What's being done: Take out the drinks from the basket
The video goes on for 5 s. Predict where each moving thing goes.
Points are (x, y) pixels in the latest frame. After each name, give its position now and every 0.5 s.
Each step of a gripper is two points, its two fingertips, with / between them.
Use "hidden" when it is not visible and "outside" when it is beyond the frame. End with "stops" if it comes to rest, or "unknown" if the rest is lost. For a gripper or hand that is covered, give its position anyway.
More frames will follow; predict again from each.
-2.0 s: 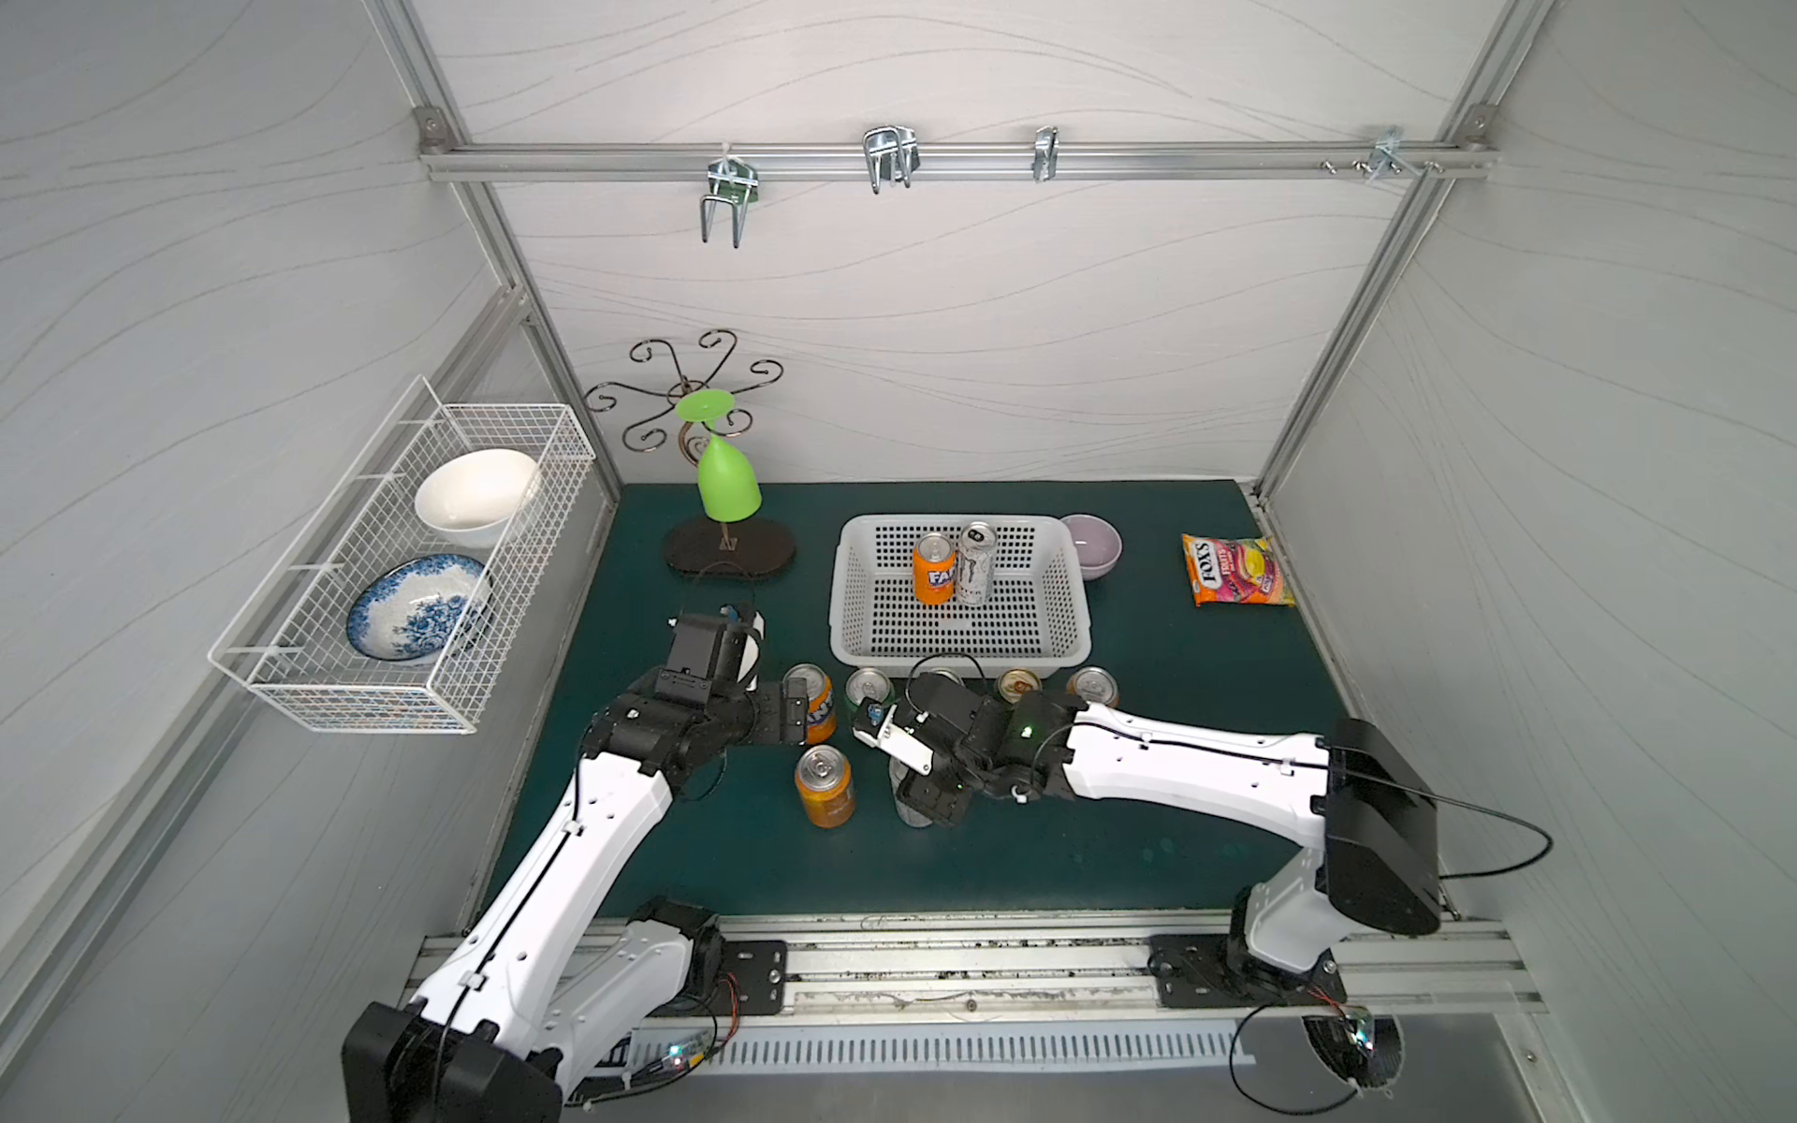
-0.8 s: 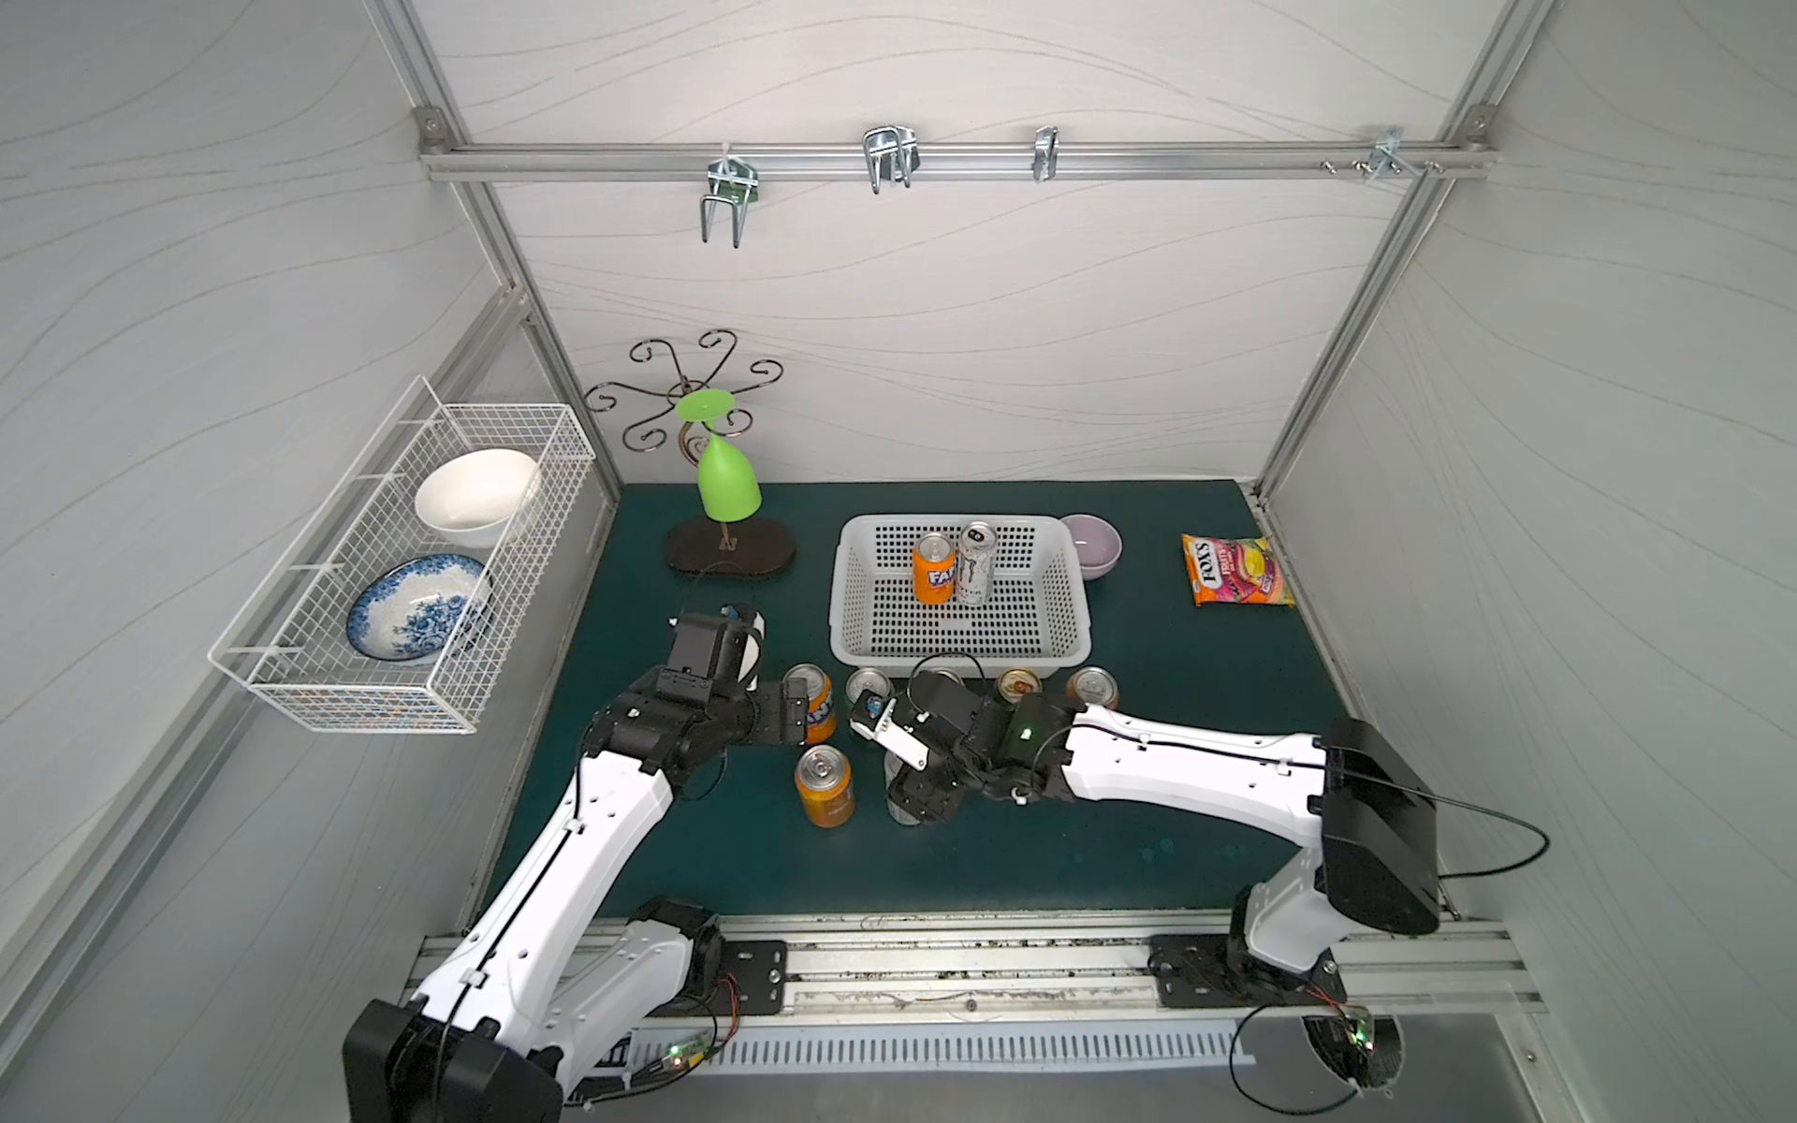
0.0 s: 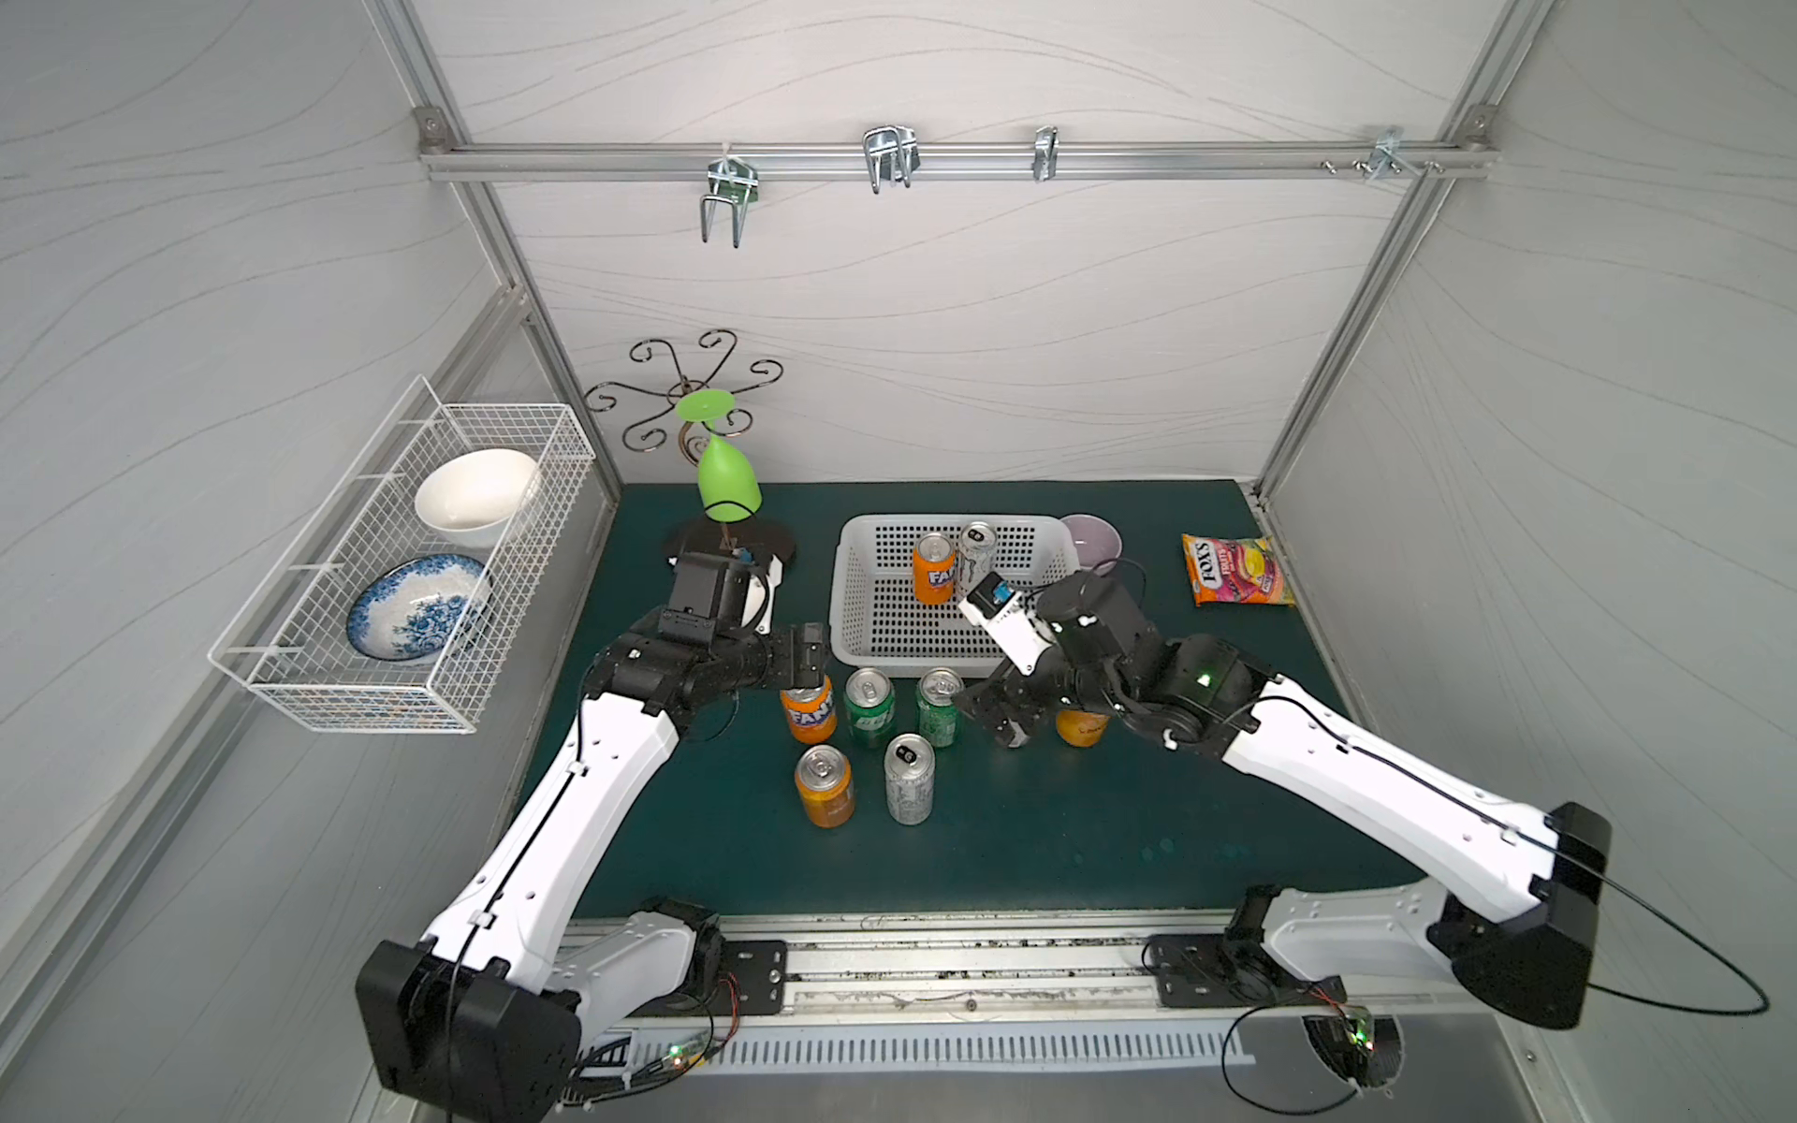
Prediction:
robot's left gripper: (761, 646)/(829, 649) (802, 595)/(865, 597) (851, 562)/(911, 574) (880, 554)/(934, 570) (904, 558)/(952, 580) (917, 550)/(959, 573) (921, 554)/(960, 576) (922, 560)/(955, 580) (913, 566)/(946, 586) (897, 547)/(933, 570) (888, 546)/(928, 570)
robot's right gripper: (960, 695)/(1010, 639) (1020, 676)/(1077, 634) (1058, 669)/(1119, 640) (1082, 665)/(1144, 641) (1093, 666)/(1156, 645) (1096, 667)/(1159, 647) (1099, 667)/(1162, 648) stops

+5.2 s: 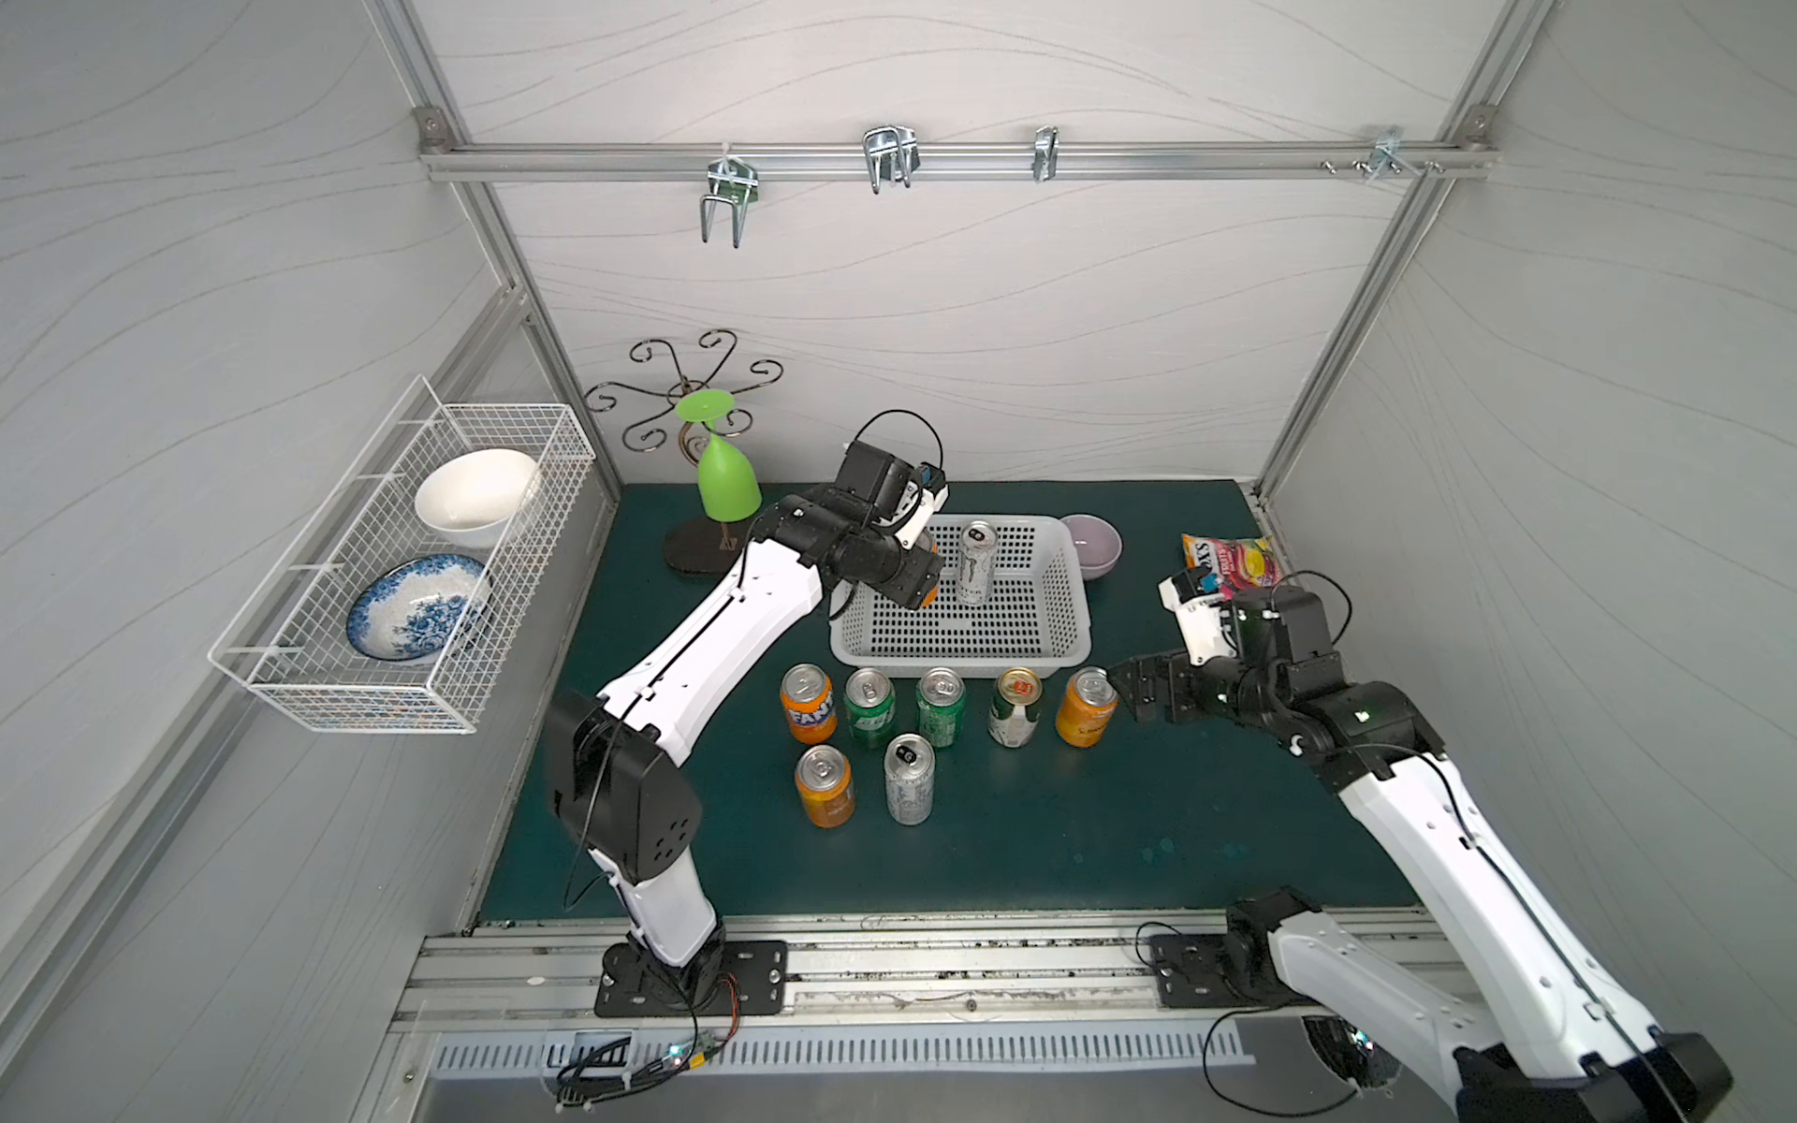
orange Fanta can: (918, 576) (943, 629) (973, 697) (988, 738) hidden hidden hidden hidden hidden hidden (991, 780)
robot's left gripper: (896, 555)/(936, 582) (920, 607)/(962, 641) (943, 674)/(984, 716) (970, 724)/(1010, 769) (987, 759)/(1027, 800) (982, 764)/(1026, 799) (978, 765)/(1022, 798) (978, 768)/(1022, 799) (972, 759)/(1024, 795) (987, 729)/(1045, 766) (945, 659)/(1017, 697)

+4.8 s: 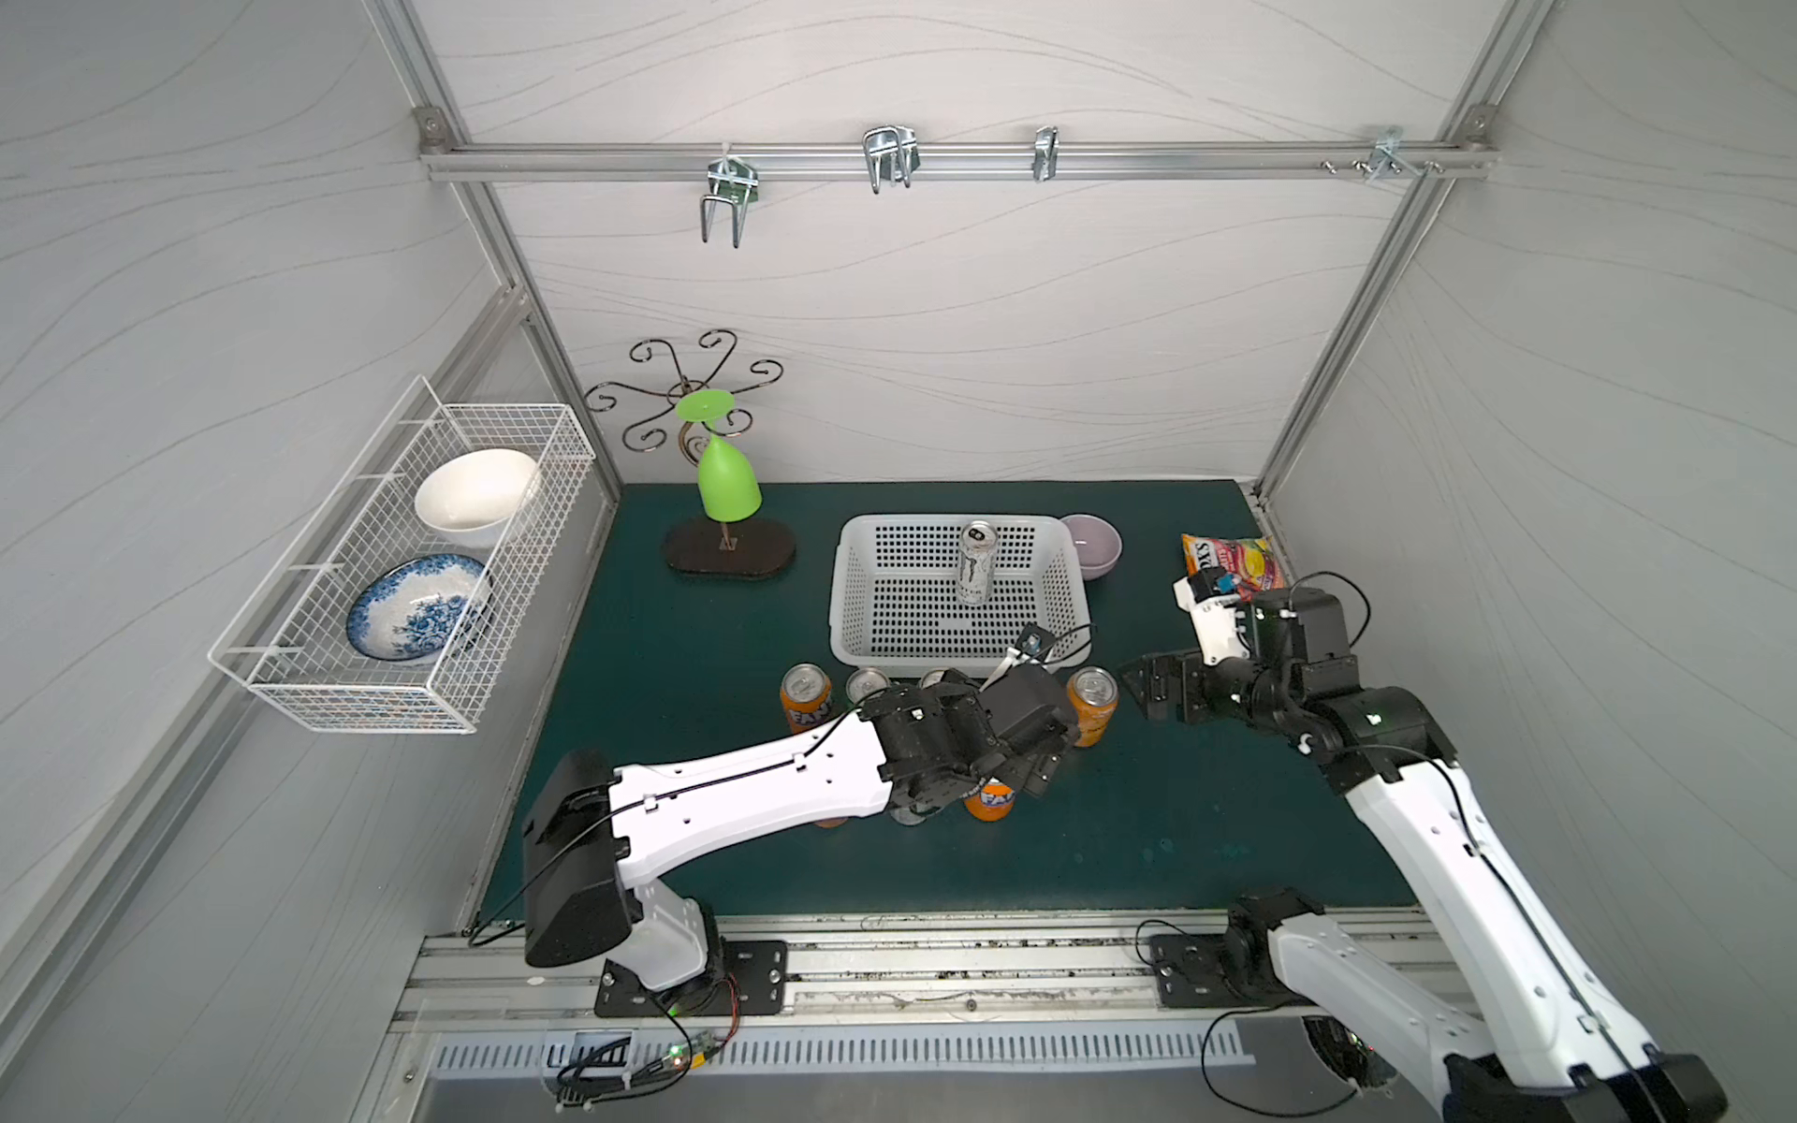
slim silver can: (974, 564) (974, 564) (974, 564) (974, 564) (974, 564) (979, 568) (1000, 563) (1028, 551) (1093, 629) (1108, 711) (1093, 741)
robot's left gripper: (975, 690)/(1044, 734) (894, 628)/(968, 659) (804, 628)/(878, 639) (768, 641)/(842, 642) (760, 649)/(835, 650) (757, 650)/(832, 652) (735, 650)/(811, 650) (716, 651)/(793, 647) (708, 654)/(784, 650) stops
robot's right gripper: (1122, 670)/(1186, 658) (1077, 624)/(1136, 610) (998, 584)/(1053, 564) (956, 557)/(1006, 534) (958, 553)/(996, 533) (963, 555)/(991, 538) (981, 550)/(1011, 532) (1016, 539)/(1051, 517) (1085, 623)/(1122, 597) (1095, 698)/(1131, 672) (1076, 729)/(1111, 705)

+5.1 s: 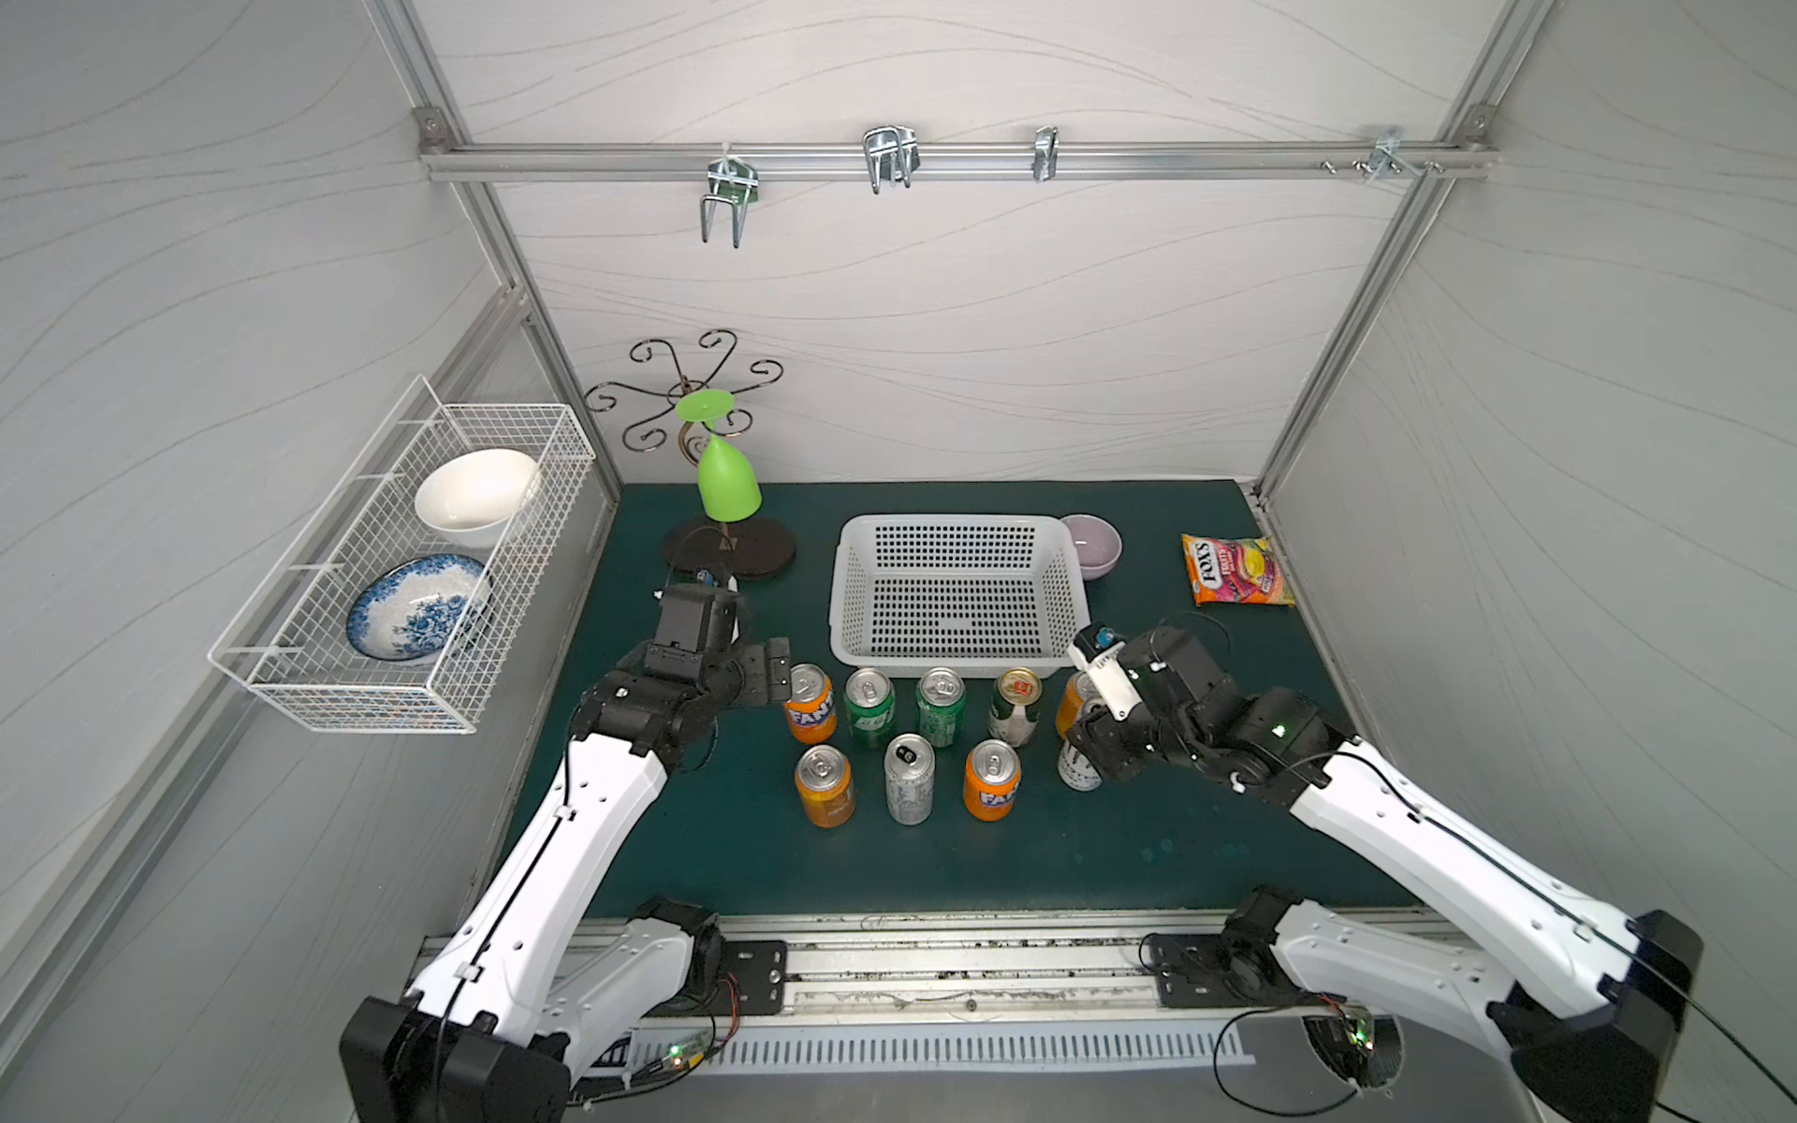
robot's left gripper: (704, 663)/(780, 659) (704, 663)/(780, 659) (704, 663)/(780, 659) (705, 663)/(780, 660) (705, 663)/(781, 660) (689, 655)/(765, 646) (677, 654)/(754, 643) (662, 647)/(738, 630) (621, 641)/(695, 609) (617, 664)/(688, 631) (621, 675)/(690, 644)
robot's right gripper: (1073, 733)/(1108, 709) (1066, 753)/(1101, 731) (1058, 750)/(1093, 729) (1056, 757)/(1094, 734) (1047, 735)/(1100, 704) (1096, 632)/(1166, 609) (1184, 614)/(1257, 617) (1183, 645)/(1249, 657) (1162, 638)/(1223, 647) (1149, 627)/(1208, 630) (1135, 638)/(1194, 636)

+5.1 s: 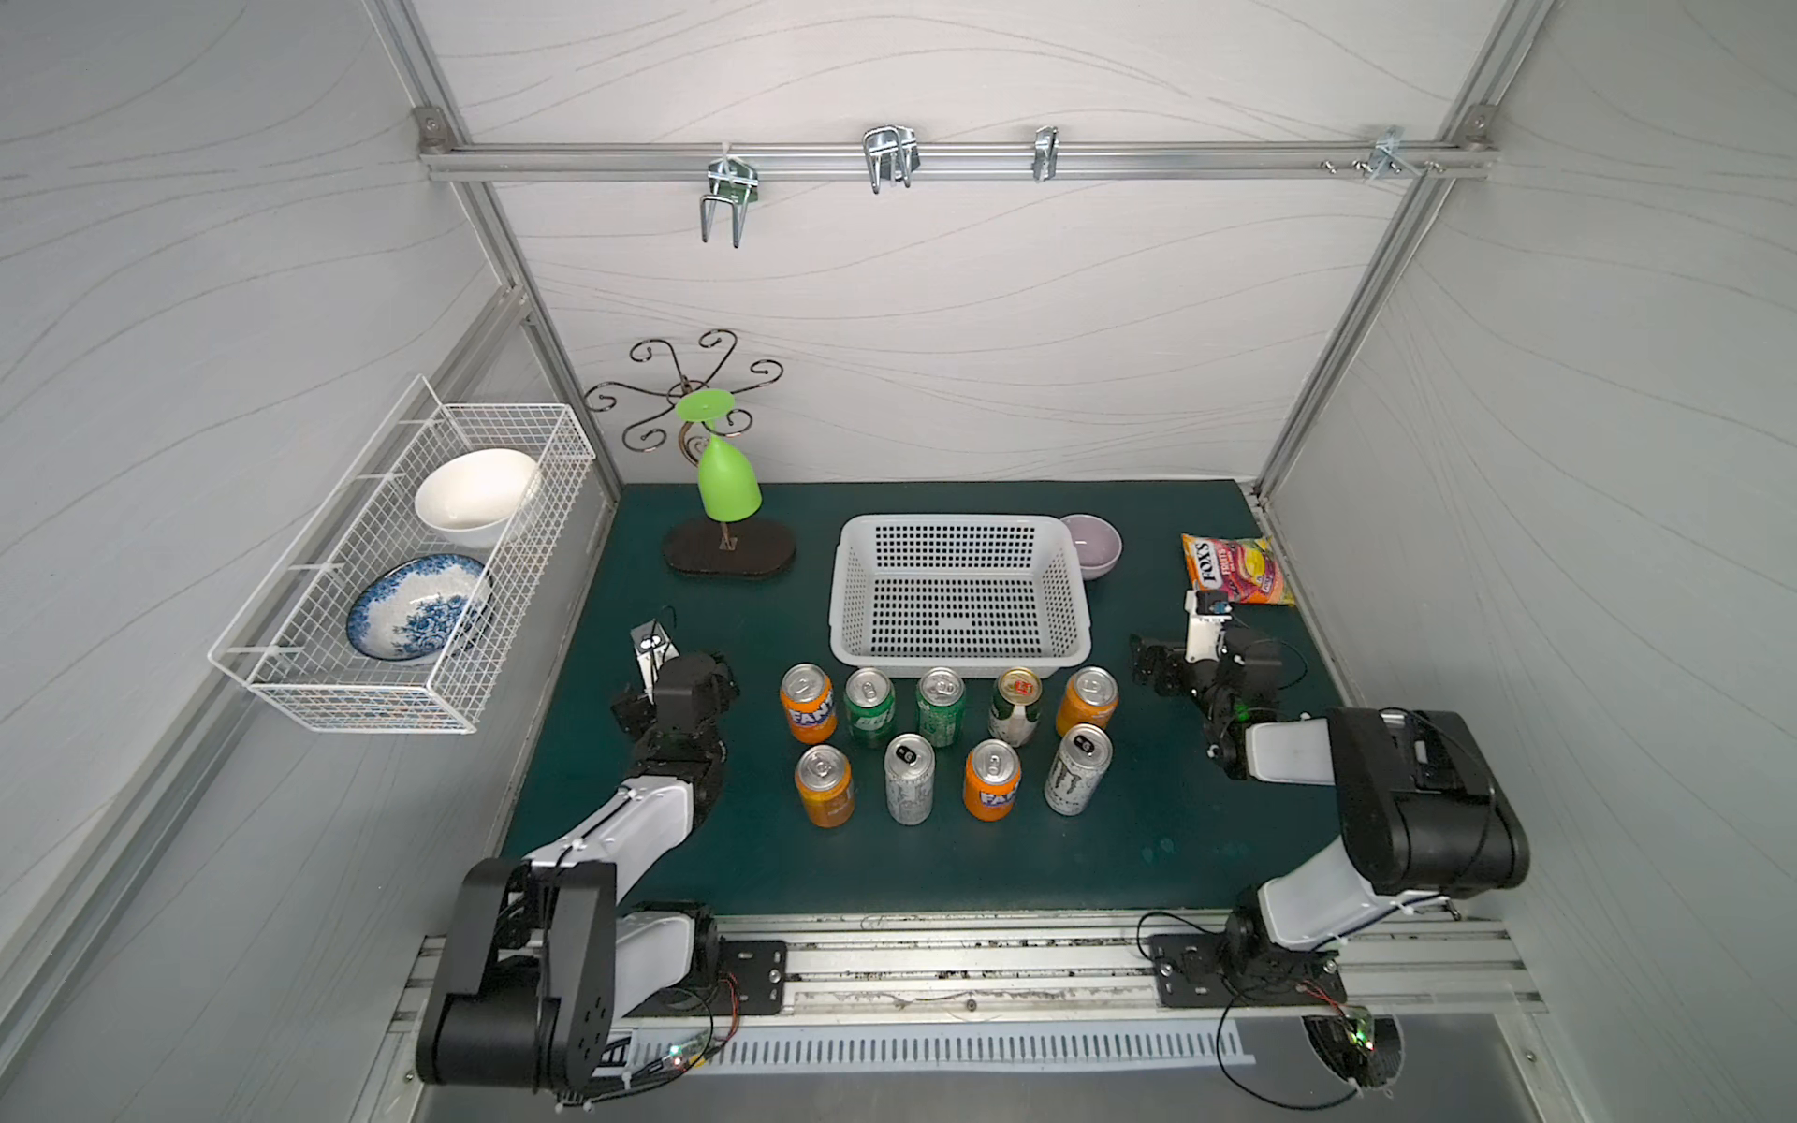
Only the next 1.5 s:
robot's left gripper: (633, 687)/(701, 658) (670, 672)/(736, 655) (670, 651)/(735, 634) unknown

